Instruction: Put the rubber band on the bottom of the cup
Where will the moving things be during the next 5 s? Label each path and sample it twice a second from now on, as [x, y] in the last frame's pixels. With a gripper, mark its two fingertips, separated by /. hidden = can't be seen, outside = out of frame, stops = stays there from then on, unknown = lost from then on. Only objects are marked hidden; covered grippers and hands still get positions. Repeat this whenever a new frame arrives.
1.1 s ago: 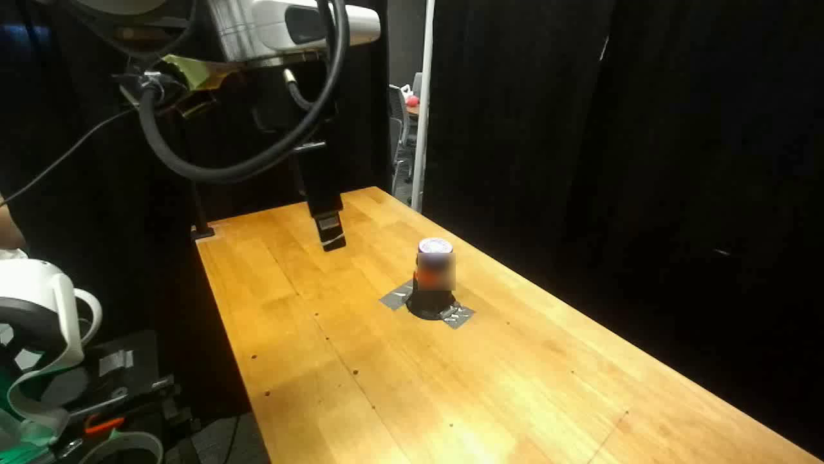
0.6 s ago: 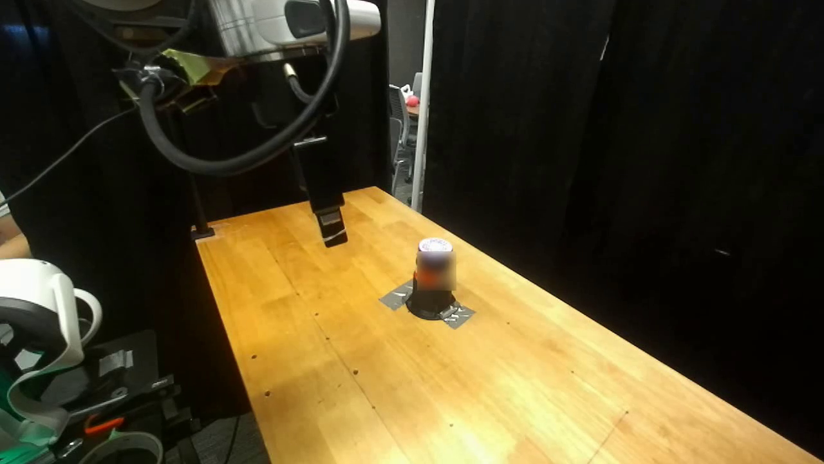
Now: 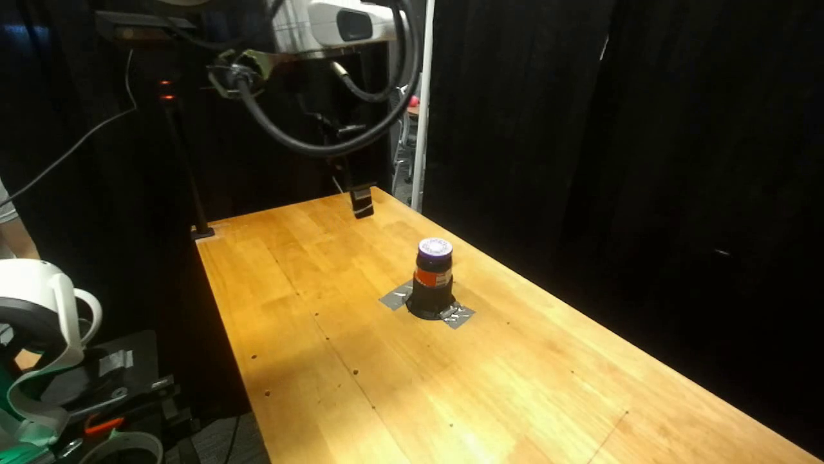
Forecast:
thin rubber band: [353, 202] [397, 209] [436, 219] [450, 237] [448, 250] [437, 254] [429, 256] [427, 263] [427, 269] stops
gripper: [363, 218]/[344, 193] [421, 218]/[396, 198] [453, 236]/[428, 217] [465, 254]/[440, 234] [461, 267]/[437, 246] [450, 268]/[426, 248] [437, 270]/[412, 250] [434, 278]/[409, 256] [435, 285]/[412, 262] [419, 283]/[405, 268] [413, 275]/[411, 273]

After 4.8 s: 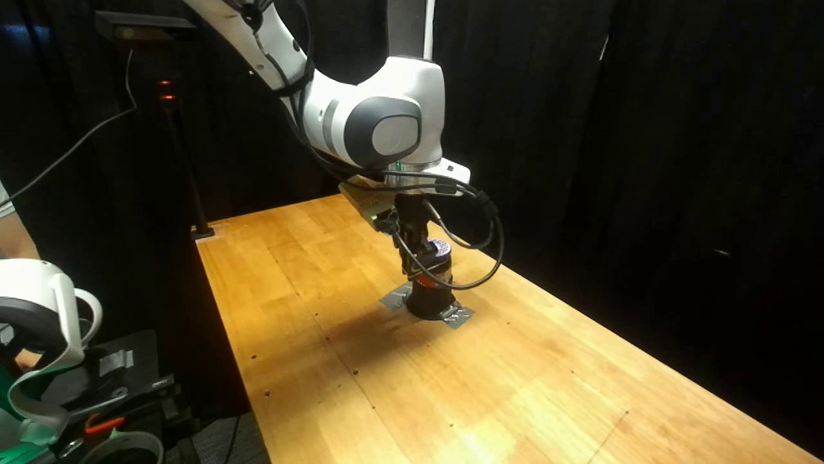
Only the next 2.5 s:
gripper: [413, 279]/[407, 272] [415, 280]/[413, 276] [410, 276]/[408, 272] [405, 261]/[403, 256] [413, 260]/[411, 255] [410, 257]/[408, 251]

